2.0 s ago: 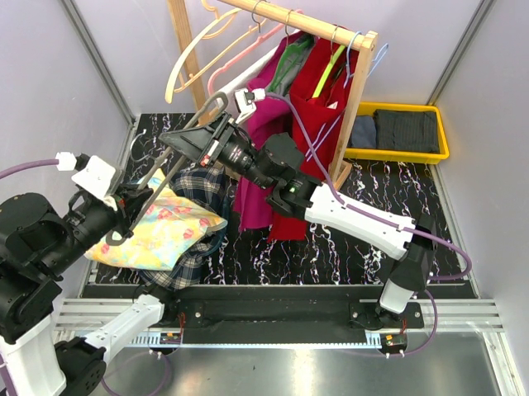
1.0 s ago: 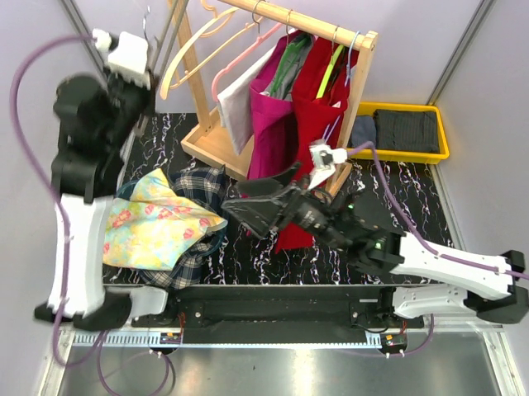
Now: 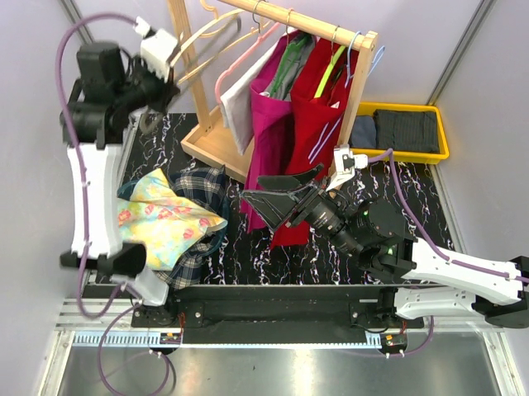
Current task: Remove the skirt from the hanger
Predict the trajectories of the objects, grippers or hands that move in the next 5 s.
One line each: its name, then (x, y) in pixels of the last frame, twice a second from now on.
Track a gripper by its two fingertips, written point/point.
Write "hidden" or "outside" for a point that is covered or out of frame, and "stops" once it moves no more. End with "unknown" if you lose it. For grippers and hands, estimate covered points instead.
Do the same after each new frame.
grey hanger: (190, 75) (220, 63) (217, 43) (221, 51) (220, 51) (223, 50) (237, 101) (250, 153) stops
cream hanger: (210, 47) (210, 46) (210, 47) (207, 49) (207, 49) (207, 49) (208, 46) (210, 42) (209, 41) (207, 42) (197, 47)
pink hanger: (253, 55) (252, 54) (253, 54) (253, 54) (253, 54) (253, 54) (255, 56) (256, 58) (255, 57) (255, 57) (267, 58)
white cloth: (250, 97) (248, 96) (249, 96) (249, 97) (249, 97) (248, 97) (250, 96) (252, 95) (250, 96) (250, 95) (262, 94)
magenta pleated skirt: (273, 132) (271, 130) (272, 131) (271, 130) (272, 131) (271, 130) (272, 131) (273, 131) (276, 127) (282, 121) (298, 103)
red skirt: (314, 139) (313, 138) (313, 138) (313, 138) (313, 138) (313, 138) (313, 138) (313, 138) (315, 137) (316, 136) (341, 134)
robot's left gripper: (178, 88)/(179, 89) (213, 72)/(214, 73) (210, 47)/(210, 47) (228, 41)/(228, 41) (225, 35)/(225, 35) (227, 27)/(230, 30) (222, 8)/(227, 11) (202, 63)/(208, 68) (176, 142)/(180, 146) (147, 143)/(150, 144) (158, 121)/(161, 122)
robot's right gripper: (244, 191)/(258, 177) (259, 190)/(272, 177) (261, 194)/(275, 181) (265, 197)/(277, 186) (274, 194)/(284, 183) (273, 194)/(282, 183) (273, 194)/(282, 184) (260, 193)/(273, 181) (155, 202)/(185, 180) (228, 174)/(254, 174) (289, 195)/(310, 210)

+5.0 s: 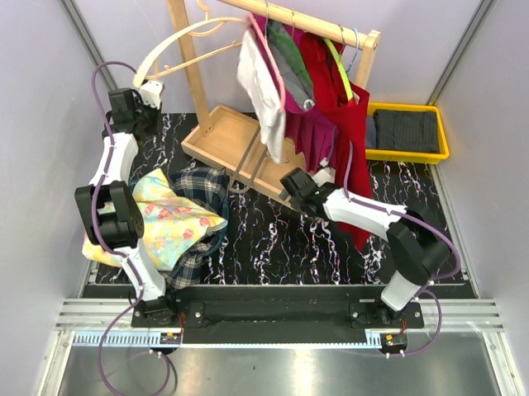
grey hanger: (250, 155) (252, 156) (259, 161) (260, 163) (260, 163) (260, 163) (260, 163) (260, 163) (260, 163) (262, 156) (264, 154)
cream hanger: (197, 46) (200, 56) (205, 61) (206, 57) (224, 65) (217, 64) (211, 63) (208, 62) (206, 61) (212, 65) (214, 66)
pink hanger: (267, 58) (266, 59) (278, 64) (278, 63) (275, 64) stops
white cloth: (262, 94) (262, 100) (279, 102) (275, 103) (272, 97) (272, 99) stops
magenta pleated skirt: (299, 103) (282, 112) (320, 122) (303, 121) (308, 122) stops
red skirt: (341, 134) (347, 133) (376, 128) (374, 125) (373, 126) (378, 132) (383, 138) (384, 138) (384, 138) (387, 138) (389, 137)
robot's left gripper: (158, 121)/(161, 122) (175, 125)/(179, 126) (182, 143)/(186, 145) (183, 156)/(186, 158) (229, 186)/(232, 192) (247, 201)/(250, 207) (255, 198)/(258, 204) (252, 207)/(256, 212) (246, 207)/(249, 212) (252, 197)/(254, 201) (245, 195)/(245, 195)
robot's right gripper: (289, 195)/(310, 210) (297, 198)/(315, 216) (354, 193)/(362, 218) (307, 193)/(322, 213) (298, 189)/(313, 207) (301, 186)/(317, 202) (304, 187)/(321, 202) (305, 188)/(321, 203) (307, 189)/(324, 203) stops

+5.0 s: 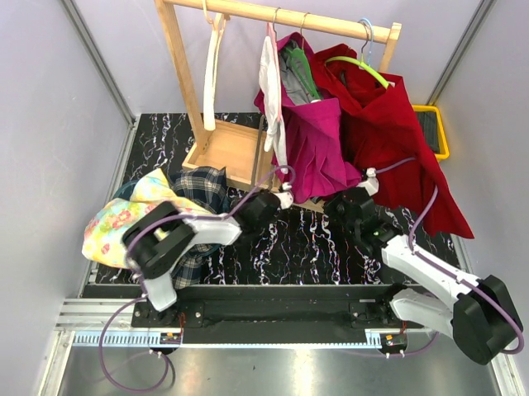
grey hanger: (264, 154) (265, 152) (265, 152) (265, 152) (265, 152) (265, 152) (268, 150) (267, 148) (263, 148) (259, 148) (243, 161)
pink hanger: (274, 66) (274, 66) (273, 66) (272, 66) (272, 66) (271, 66) (265, 63) (261, 60) stops
white cloth: (273, 101) (273, 101) (273, 100) (272, 98) (271, 95) (270, 93) (262, 88) (257, 84) (258, 83) (259, 83) (260, 89)
red skirt: (389, 137) (393, 137) (392, 136) (389, 135) (386, 133) (382, 131) stops
robot's left gripper: (245, 195)/(245, 195) (237, 184)/(242, 189) (243, 195)/(248, 202) (251, 183)/(257, 190) (258, 190)/(258, 190) (258, 202)/(258, 202) (248, 167)/(255, 170) (249, 169)/(256, 170) (262, 171)/(269, 172) (267, 176)/(268, 176) (227, 172)/(229, 172)

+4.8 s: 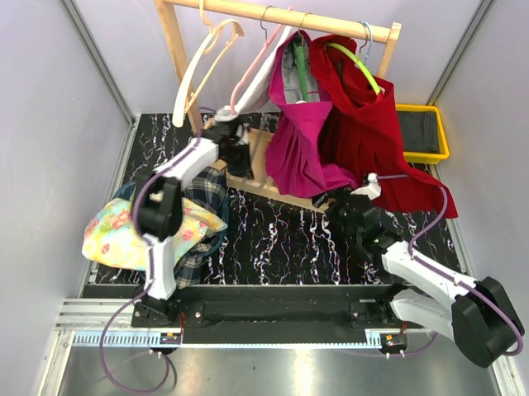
grey hanger: (256, 148) (226, 176) (225, 196) (224, 189) (196, 205) (175, 167) (224, 152) (263, 164) (269, 155) (269, 152) (271, 163)
white cloth: (260, 82) (260, 98) (258, 103) (251, 102) (260, 98) stops
magenta pleated skirt: (308, 122) (297, 126) (296, 128) (304, 136) (305, 129) (304, 127) (292, 127) (299, 132) (296, 132) stops
red skirt: (377, 129) (379, 134) (386, 140) (369, 138) (350, 133) (347, 139) (344, 136) (348, 139) (346, 138) (343, 137) (342, 138)
robot's left gripper: (251, 178)/(252, 178) (201, 199)/(203, 199) (199, 213)/(201, 215) (180, 201)/(181, 204) (160, 213)/(162, 216) (131, 192)/(133, 194) (177, 181)/(179, 184) (220, 183)/(221, 185) (221, 179)/(222, 182) (223, 178)/(223, 179) (223, 184)/(223, 186)
robot's right gripper: (313, 191)/(331, 203) (298, 177)/(316, 186) (299, 176)/(318, 184) (318, 171)/(330, 174) (315, 162)/(323, 157) (304, 172)/(320, 167) (367, 194)/(387, 203) (302, 168)/(311, 163) (298, 173)/(304, 162) (294, 174)/(301, 163) (286, 158)/(288, 149)

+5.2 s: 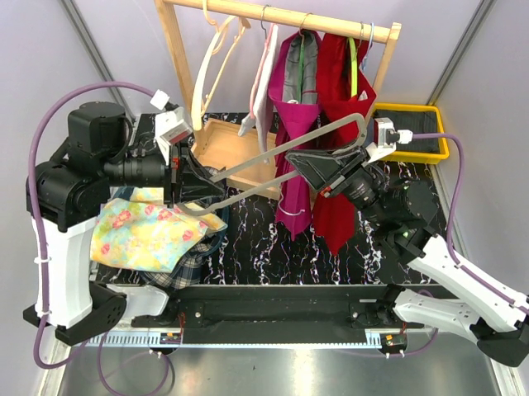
grey hanger: (271, 166) (281, 150) (270, 133) (242, 145) (216, 145) (191, 146) (179, 158) (177, 166) (163, 72) (190, 102) (209, 94)
robot's left gripper: (224, 188)/(224, 190) (197, 152)/(220, 182) (115, 129)/(162, 162) (181, 188)/(200, 224) (186, 180)/(202, 210) (189, 157)/(197, 169) (168, 157)/(178, 167) (176, 165)/(176, 165) (160, 71)/(160, 71) (197, 116)/(197, 116) (222, 82)/(223, 82)
robot's right gripper: (288, 153)/(289, 151) (297, 135)/(297, 135) (281, 122)/(281, 122) (254, 132)/(255, 132) (228, 136)/(228, 137) (211, 138)/(212, 138) (195, 141)/(197, 143) (202, 146)/(224, 165) (252, 196)/(269, 191) (271, 187)/(288, 182) (285, 191)/(301, 187)

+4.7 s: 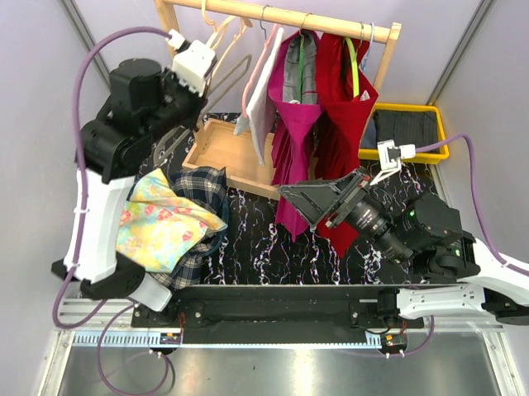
grey hanger: (203, 111) (214, 82) (225, 54) (233, 49) (241, 49) (246, 51) (237, 58) stops
cream hanger: (215, 65) (211, 59) (208, 53) (207, 51) (202, 52) (196, 51) (203, 53) (199, 54) (195, 59) stops
white cloth: (259, 98) (259, 98) (259, 98) (258, 98) (257, 99) (256, 100) (254, 101) (256, 101) (259, 96) (251, 95) (248, 99)
robot's left gripper: (206, 99)/(206, 99) (216, 69)/(217, 69) (225, 47)/(226, 47) (237, 34)/(237, 34) (240, 37)/(241, 37) (216, 49)/(246, 66) (183, 16)/(223, 37) (241, 31)/(273, 53) (260, 53)/(273, 62) (261, 68)/(271, 76) (264, 76)/(264, 76)
robot's right gripper: (281, 186)/(296, 182) (295, 194)/(309, 190) (305, 195)/(317, 193) (315, 196)/(325, 195) (322, 193)/(331, 192) (322, 192)/(332, 191) (313, 194)/(325, 193) (315, 194)/(326, 194) (319, 196)/(330, 196) (325, 195)/(334, 195) (329, 193)/(337, 194)

